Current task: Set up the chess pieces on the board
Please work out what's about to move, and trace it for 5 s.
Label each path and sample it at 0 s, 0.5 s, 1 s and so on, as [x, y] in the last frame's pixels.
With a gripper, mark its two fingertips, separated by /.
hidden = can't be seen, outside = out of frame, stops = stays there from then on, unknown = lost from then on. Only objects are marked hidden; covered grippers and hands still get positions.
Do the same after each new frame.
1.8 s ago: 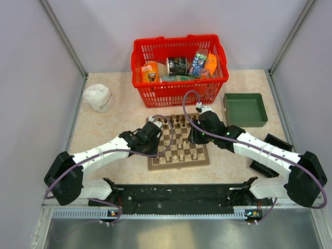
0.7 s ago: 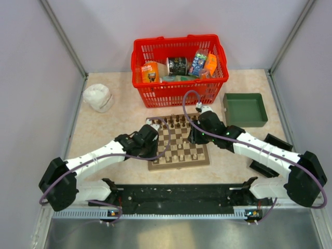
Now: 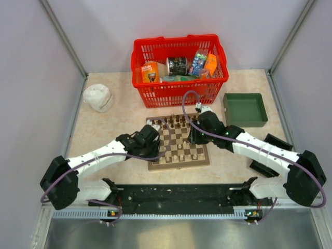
white chess pawn: [187, 134] [187, 134] [187, 134] [187, 134] [187, 134] [187, 134] [189, 135] [193, 139] [199, 147] [200, 150] [200, 150]
robot's left gripper: [151, 158]/[158, 159] [144, 141]/[160, 144] [137, 134]/[155, 135] [137, 135]/[155, 136] [136, 136]/[154, 137] [136, 138]/[153, 139] [135, 138]/[153, 139] [136, 138]/[154, 139] stops
robot's right gripper: [188, 139]/[193, 138] [187, 137]/[192, 137] [187, 133]/[192, 133] [186, 131]/[191, 131] [186, 130]/[190, 130] [186, 131]/[190, 131] [187, 131]/[190, 131] [192, 135]/[194, 134] [199, 144]/[201, 144] [199, 146]/[202, 146] [195, 139]/[199, 139]

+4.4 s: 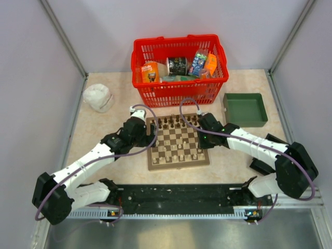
white chess pawn: [185, 143] [185, 143] [185, 143] [185, 143] [185, 143] [185, 143] [185, 143] [185, 144] [189, 146] [191, 148] [188, 146]
robot's right gripper: [199, 146]/[202, 146] [196, 142]/[200, 141] [187, 143]/[191, 142] [184, 141]/[188, 140] [182, 141]/[186, 141] [183, 142]/[186, 141] [183, 142]/[186, 141] [183, 142]/[186, 142] [188, 144]/[191, 143] [190, 146]/[194, 145] [186, 145]/[190, 144]

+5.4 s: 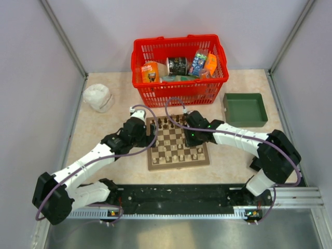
white chess pawn: [188, 146] [188, 146] [189, 146] [193, 150] stops
robot's right gripper: [186, 145]/[189, 144] [187, 145]/[189, 144] [187, 143]/[189, 143] [192, 149]/[193, 148] [192, 149]/[194, 149] [192, 150]/[194, 150] [190, 148]/[194, 147] [182, 139]/[186, 138] [179, 138]/[184, 137] stops

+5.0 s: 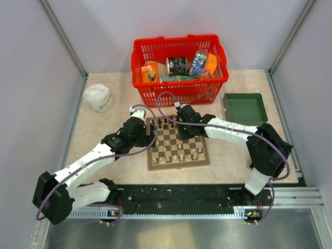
white chess pawn: hidden hidden [188, 144] [188, 147] [188, 149] stops
robot's right gripper: [179, 138]/[182, 137] [180, 138]/[181, 137] [183, 136]/[185, 136] [186, 146]/[188, 145] [185, 147]/[187, 147] [186, 149]/[188, 148] [186, 149]/[189, 149] [184, 146]/[188, 145] [180, 144]/[184, 143] [178, 144]/[182, 143] [179, 145]/[181, 144]

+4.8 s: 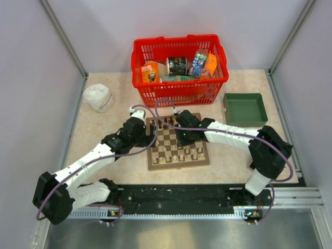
robot's right gripper: [178, 145]/[182, 144] [178, 146]/[180, 145] [179, 150]/[181, 150] [179, 151]/[181, 150] [178, 150]/[182, 149] [173, 143]/[176, 141] [173, 145]/[176, 144] [172, 147]/[176, 145] [172, 148]/[174, 147] [172, 150]/[174, 149] [172, 151]/[174, 150]

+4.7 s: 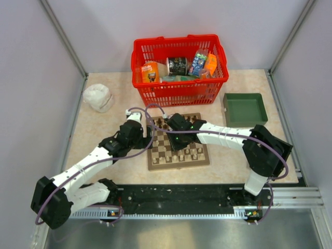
robot's right gripper: [172, 150]/[174, 149] [172, 151]/[175, 149] [171, 150]/[174, 148] [170, 149]/[173, 148] [171, 150]/[173, 149] [172, 150]/[174, 149] [174, 151]/[176, 151] [173, 152]/[176, 151] [172, 151]/[176, 149] [168, 143]/[172, 141] [166, 141]/[170, 140]

